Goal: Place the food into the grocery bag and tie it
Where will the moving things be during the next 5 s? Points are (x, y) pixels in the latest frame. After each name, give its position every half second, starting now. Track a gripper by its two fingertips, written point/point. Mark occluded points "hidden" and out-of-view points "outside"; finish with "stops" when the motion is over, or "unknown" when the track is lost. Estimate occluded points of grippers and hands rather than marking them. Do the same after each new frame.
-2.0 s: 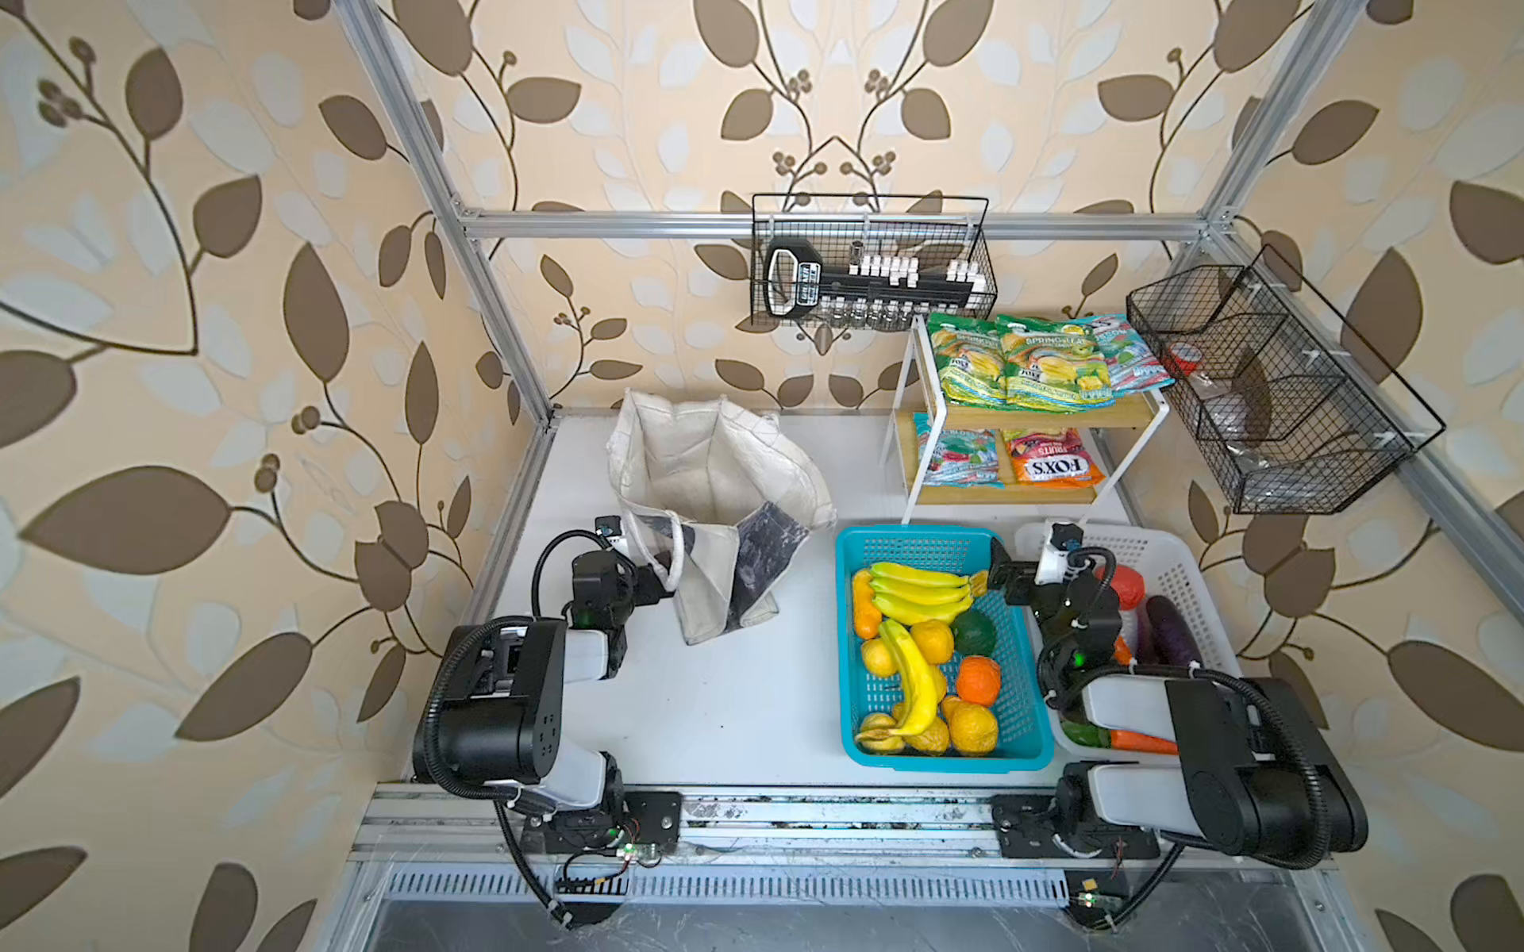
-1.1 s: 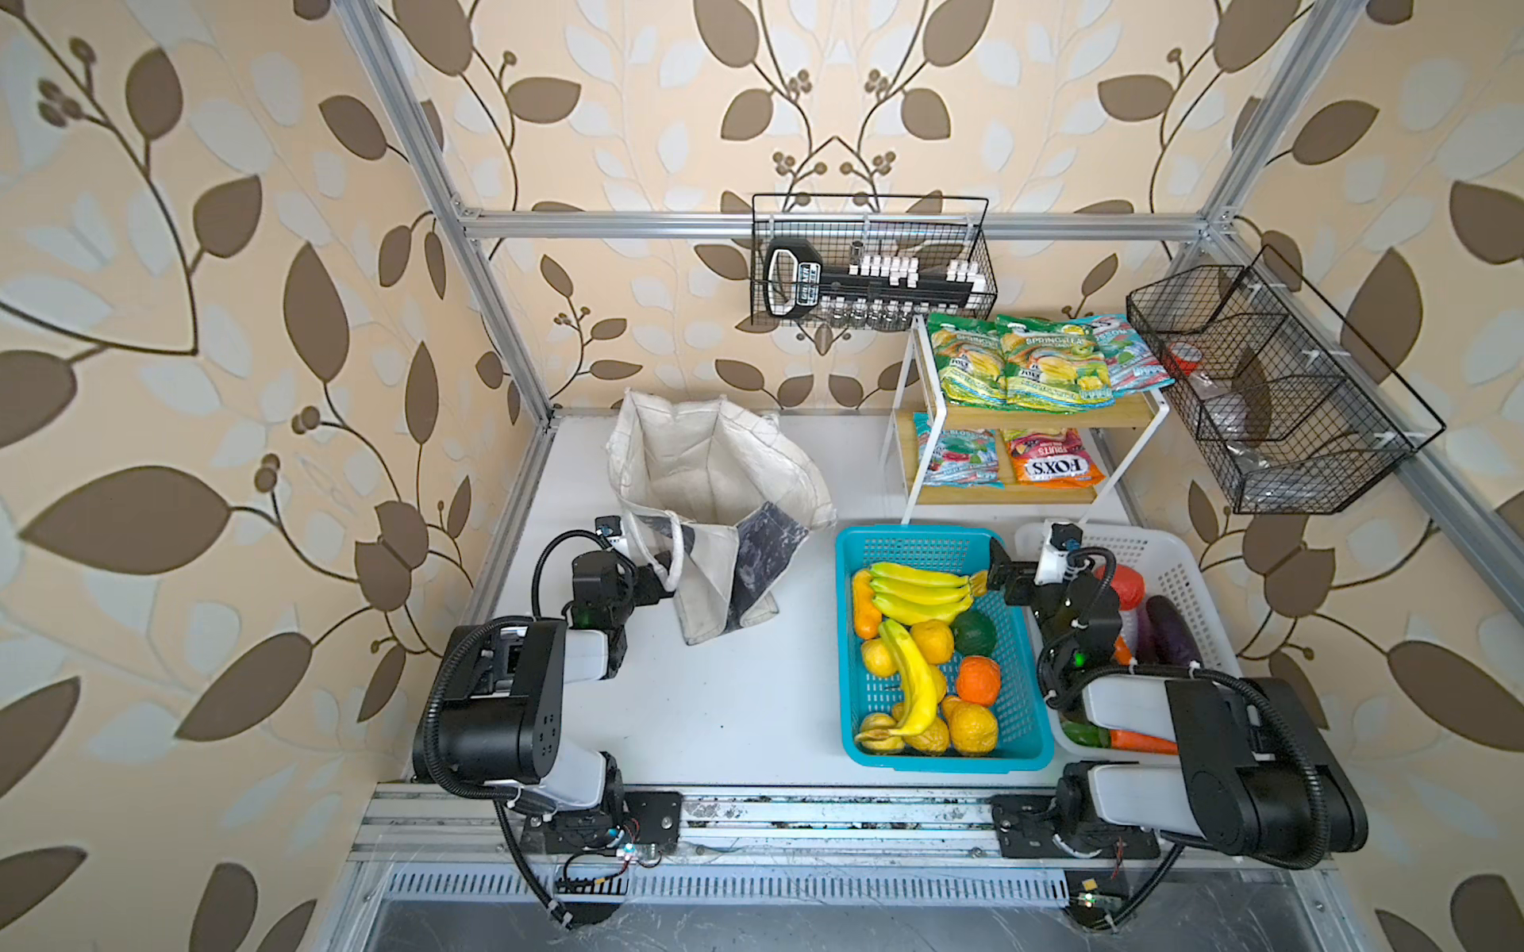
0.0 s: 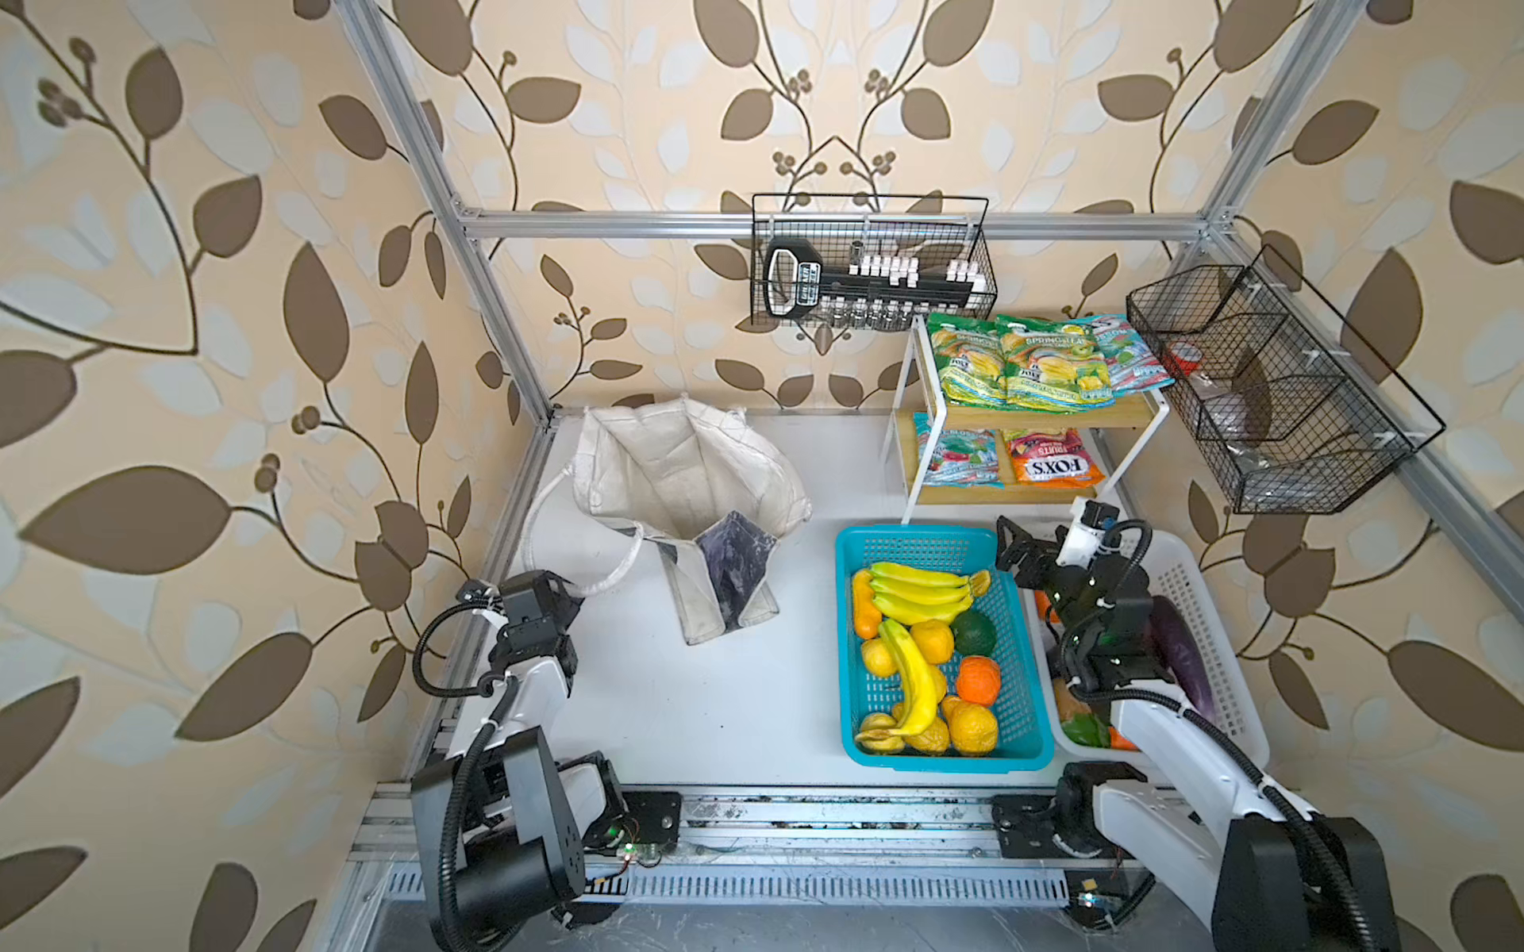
white cloth grocery bag: (698, 505) (709, 506) (714, 507) (714, 507) (714, 508) (712, 509) (706, 530) (710, 570) (718, 586) stops
left gripper: (567, 581)/(581, 597) (576, 564)/(593, 580) (601, 501)/(620, 532) (763, 467)/(760, 509) (868, 506)/(853, 537) (849, 530)/(838, 547) (824, 568)/(816, 577) (820, 629)/(811, 636) (839, 614)/(821, 636) (733, 507)/(726, 554) (636, 525)/(650, 575)
right gripper: (998, 564)/(1000, 519) (933, 575)/(918, 525) (903, 581)/(879, 528) (949, 572)/(926, 515) (985, 570)/(963, 511) (989, 578)/(966, 519) (978, 585)/(951, 529) (959, 592)/(927, 535) (947, 585)/(914, 530) (905, 573)/(865, 522) (856, 579)/(818, 542)

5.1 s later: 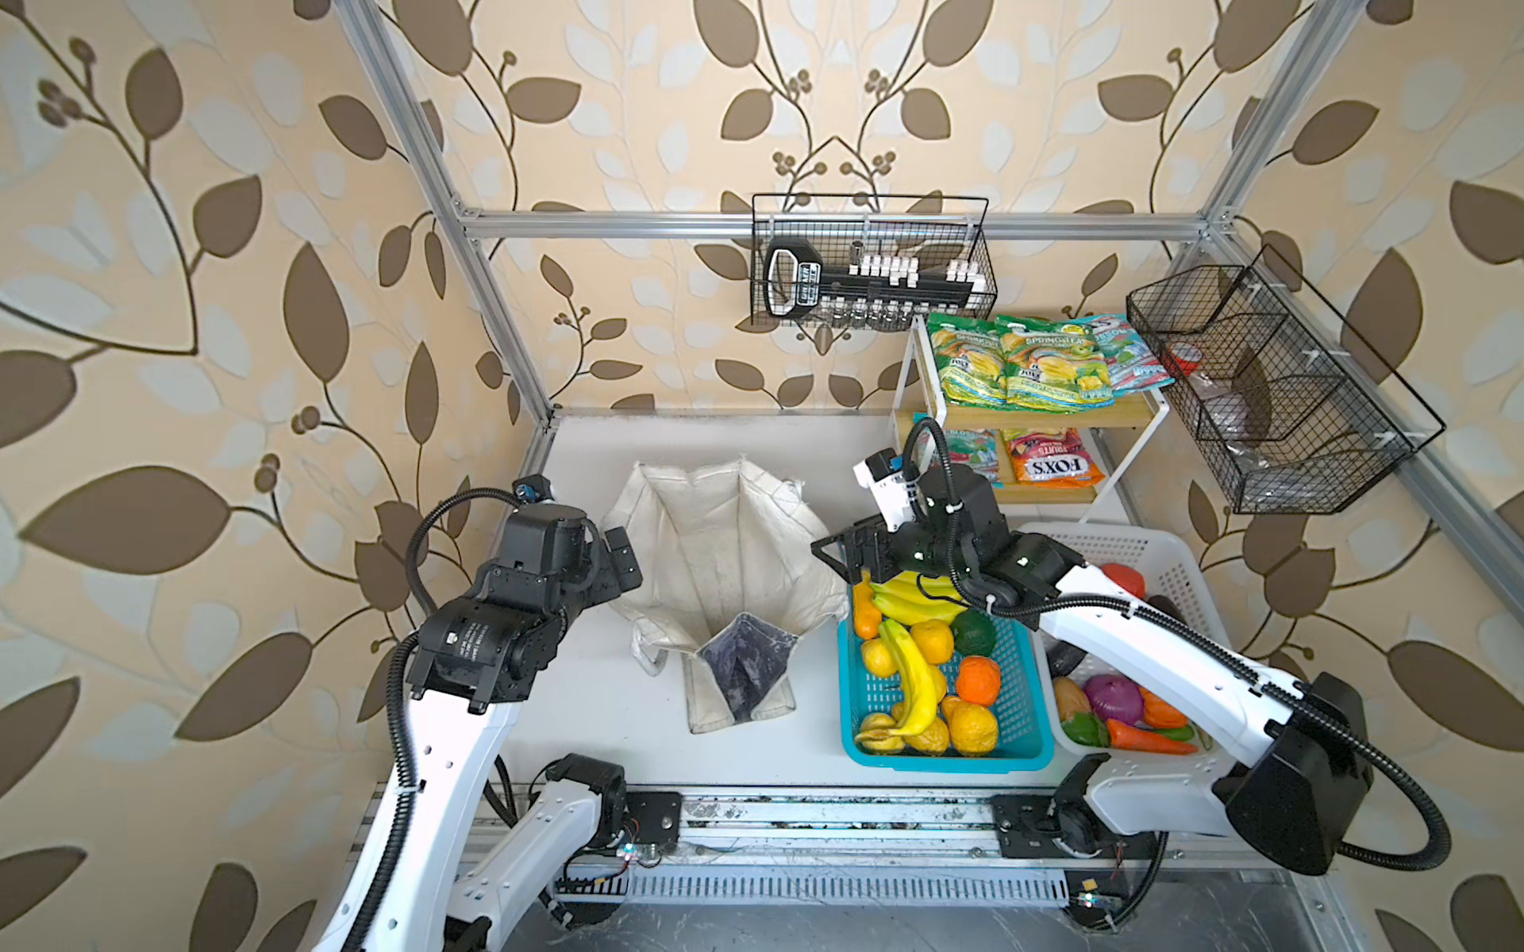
white cloth grocery bag: (726, 585) (726, 585) (729, 570) (731, 540) (740, 551) (736, 556) (738, 563) stops
left gripper: (624, 531)/(641, 581) (636, 562)/(648, 597) (640, 549)/(645, 567) (619, 529)/(623, 544) (623, 531)/(627, 545) (653, 519)/(656, 533) (663, 524)/(666, 538) stops
right gripper: (850, 581)/(812, 545) (841, 578)/(807, 550) (824, 532)/(817, 522) (858, 509)/(854, 497) (872, 510)/(867, 498) (828, 515)/(823, 504) (815, 518)/(809, 506) (857, 562)/(833, 518) (942, 638)/(917, 590) (940, 715)/(911, 675) (919, 734)/(893, 697)

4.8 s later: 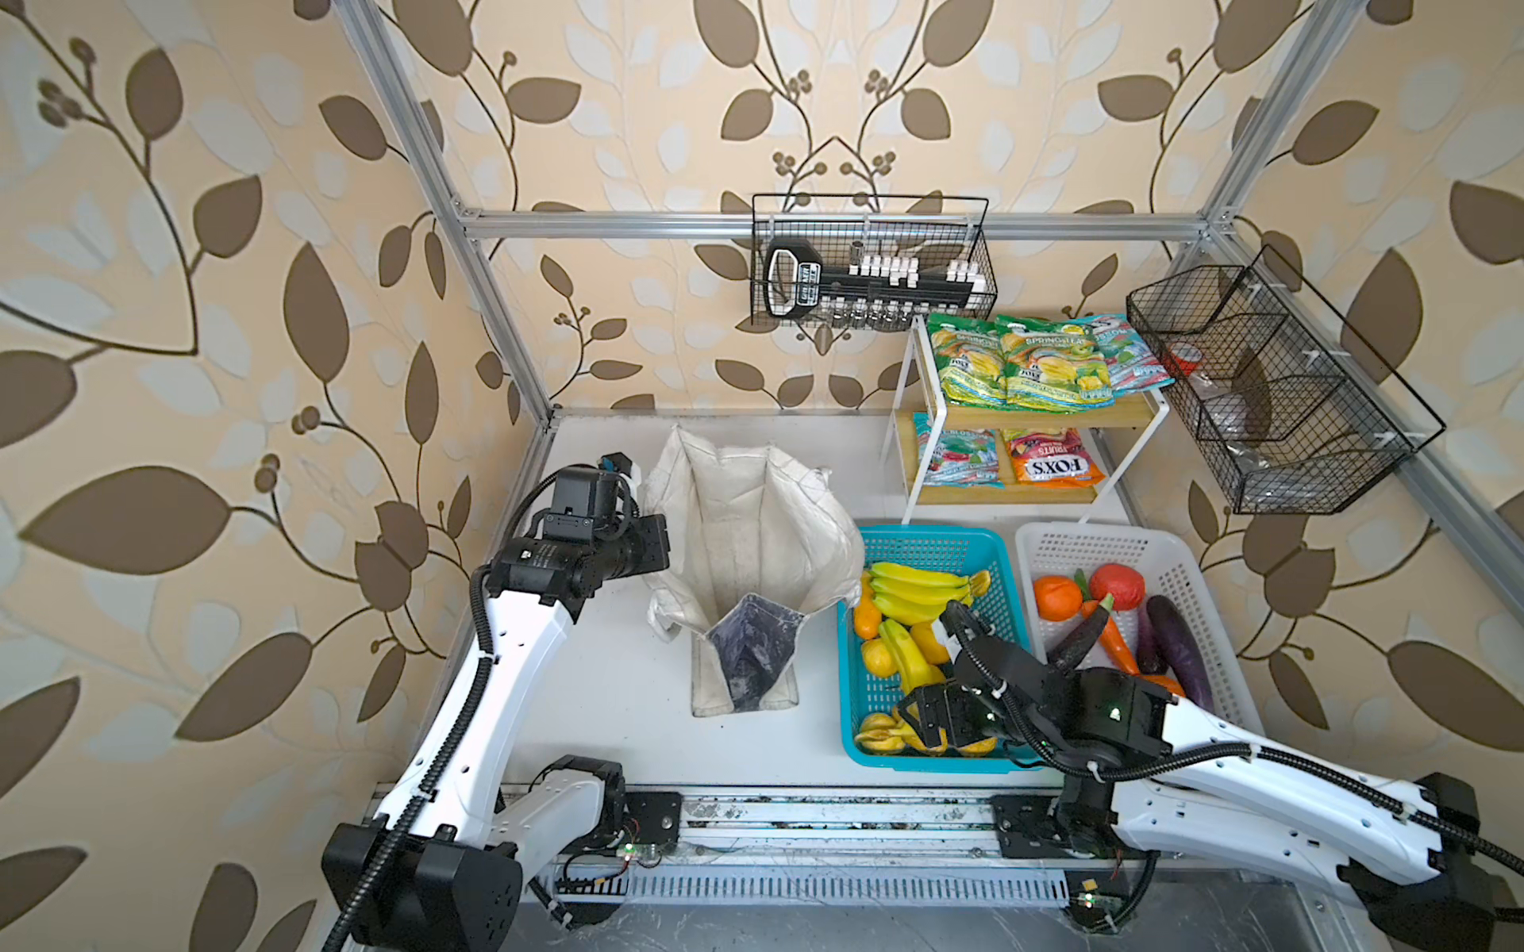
small yellow banana bunch: (912, 681) (912, 681) (912, 681) (919, 672) (934, 644) (916, 577) (822, 518) (762, 520) (749, 548) (736, 577) (734, 586)
right gripper: (924, 745)/(895, 707) (912, 716)/(891, 683) (912, 703)/(896, 676) (922, 687)/(905, 662) (946, 661)/(920, 630) (934, 600)/(899, 563) (836, 536)/(805, 504) (771, 531)/(747, 505) (755, 559)/(734, 534) (739, 587)/(722, 563) (736, 595)/(720, 570)

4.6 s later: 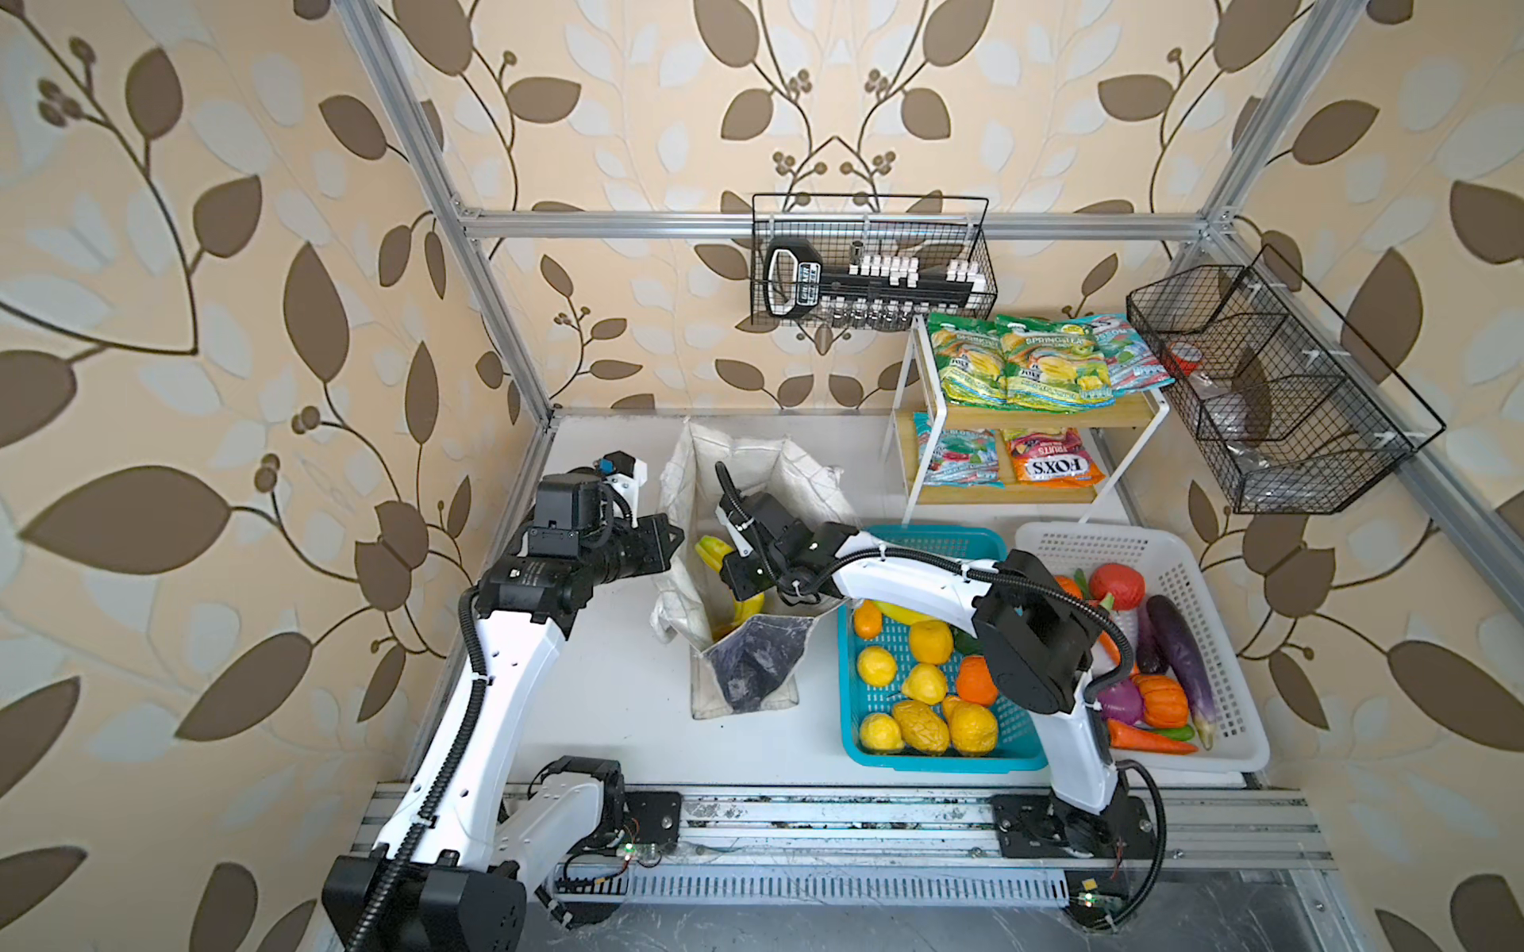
right gripper: (736, 593)/(719, 569) (736, 595)/(720, 570) (736, 597)/(721, 571) (732, 599)/(718, 563) (746, 583)/(728, 543) (834, 582)/(805, 532) (901, 632)/(872, 582) (932, 678)/(905, 634) (929, 687)/(908, 645) (920, 680)/(902, 639) (915, 674)/(900, 636)

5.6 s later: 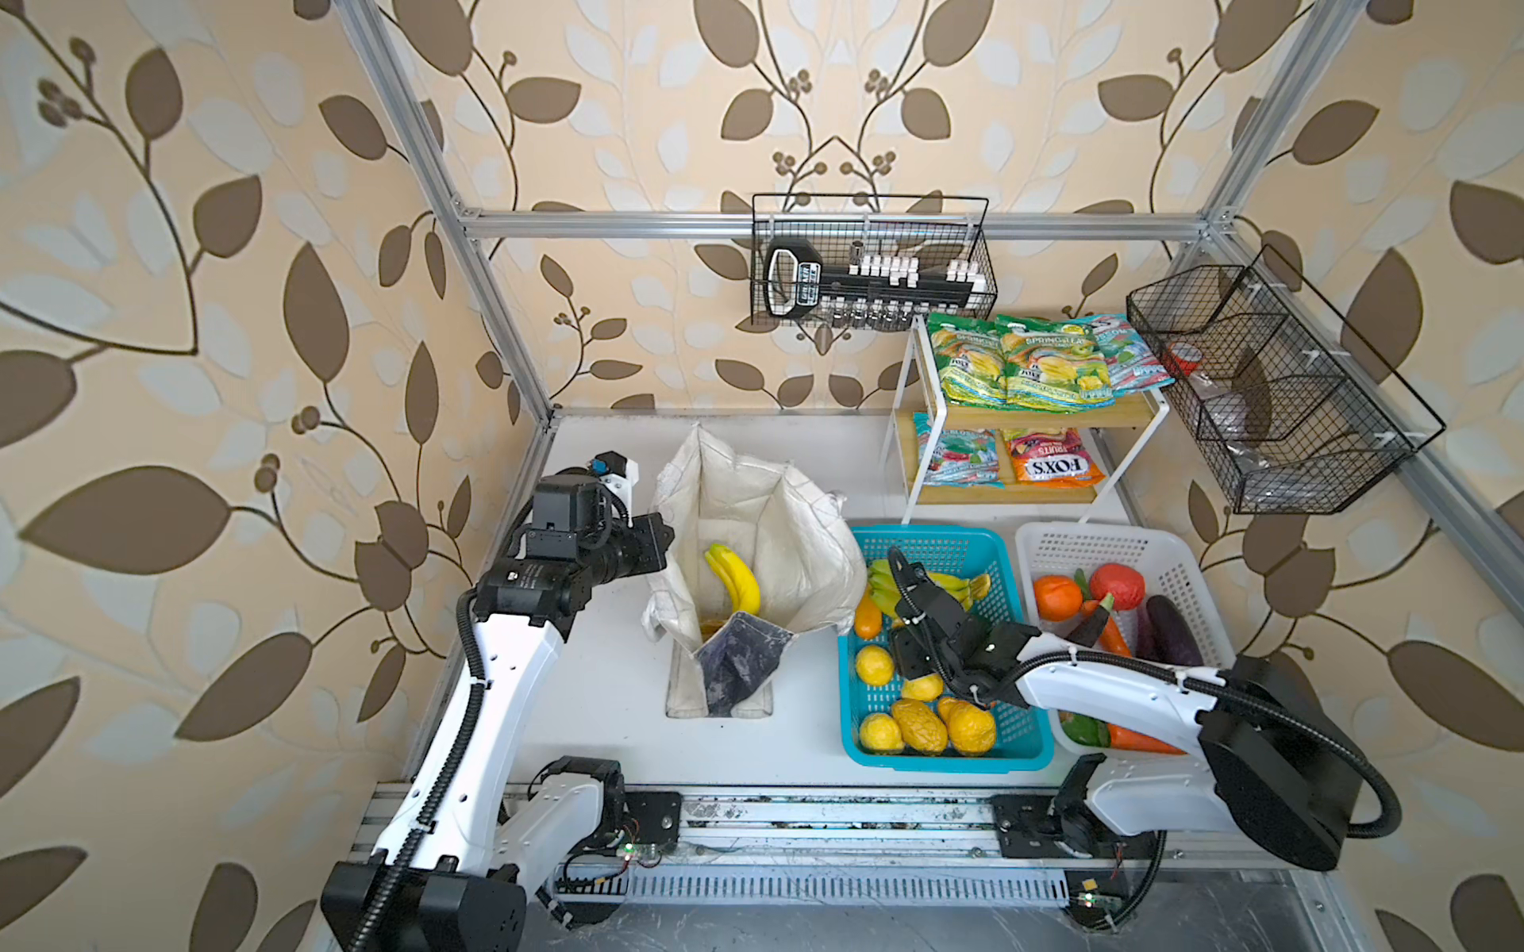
yellow-orange peach: (924, 640) (921, 600) (870, 557) (764, 547) (729, 571) (729, 581) hidden hidden (717, 557) stops
right gripper: (910, 666)/(898, 633) (916, 633)/(896, 602) (867, 592)/(842, 565) (763, 577)/(742, 557) (725, 596)/(710, 577) (725, 606)/(710, 583) (748, 604)/(729, 569) (804, 590)/(778, 547) (864, 594)/(834, 545) (938, 670)/(912, 624) (903, 693)/(876, 659)

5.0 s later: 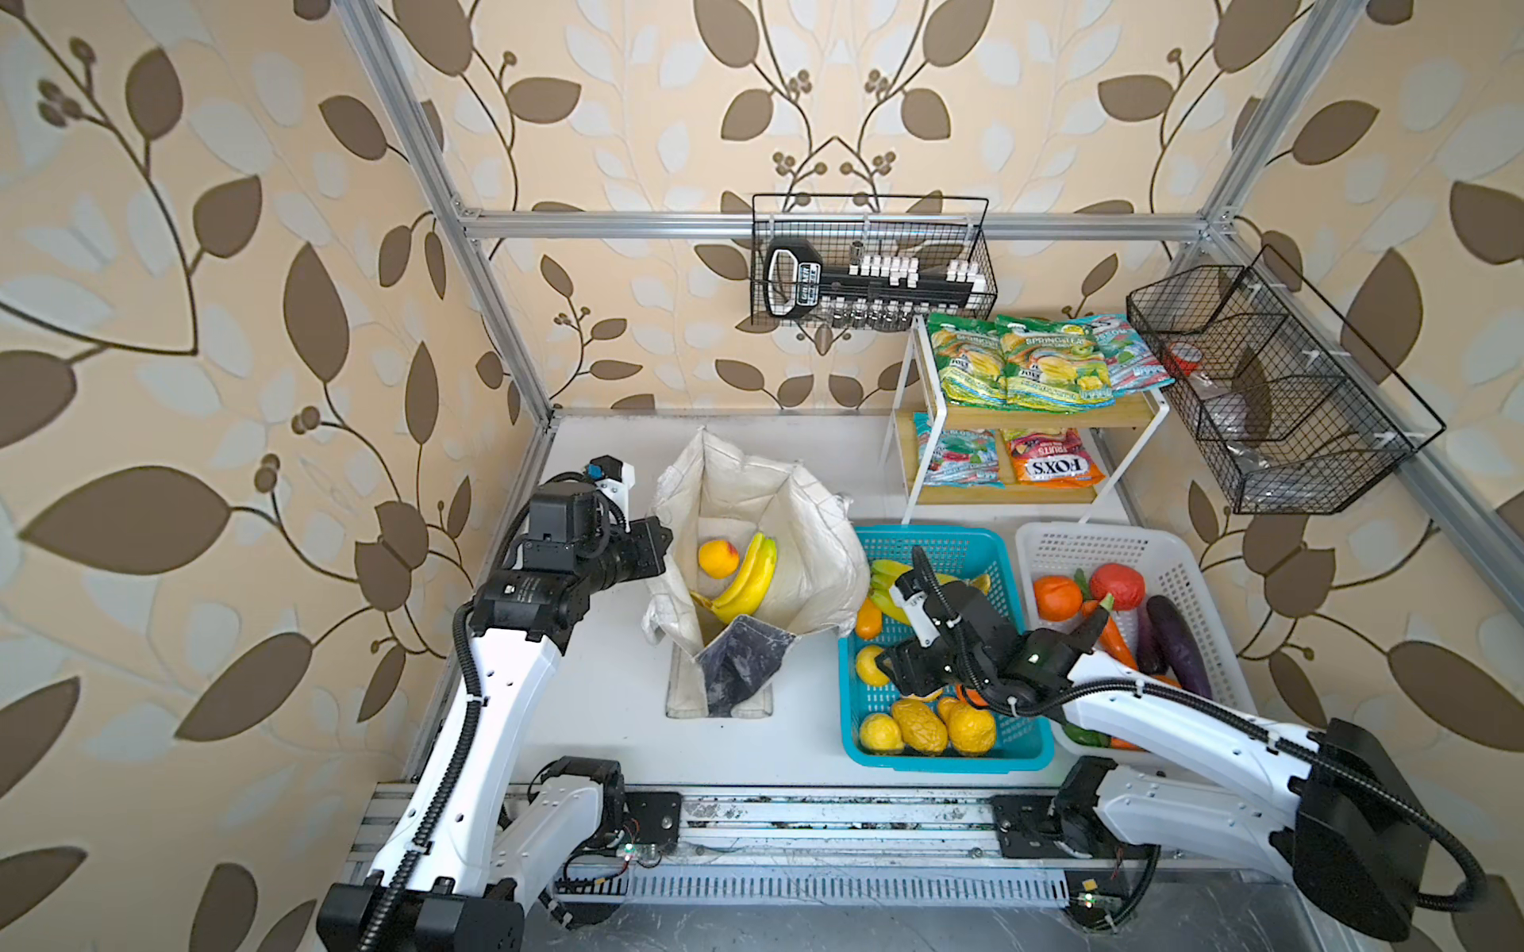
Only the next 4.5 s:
yellow lemon: (876, 666) (875, 666) (874, 666) (879, 664) (881, 666) (890, 646) (905, 607) (905, 570) (840, 544) (774, 555)
right gripper: (903, 693)/(876, 659) (891, 691)/(866, 659) (879, 690)/(855, 659) (883, 685)/(862, 654) (883, 688)/(864, 659) (892, 671)/(872, 644) (919, 638)/(888, 607) (929, 604)/(891, 573) (859, 575)/(824, 549) (782, 583)/(754, 562)

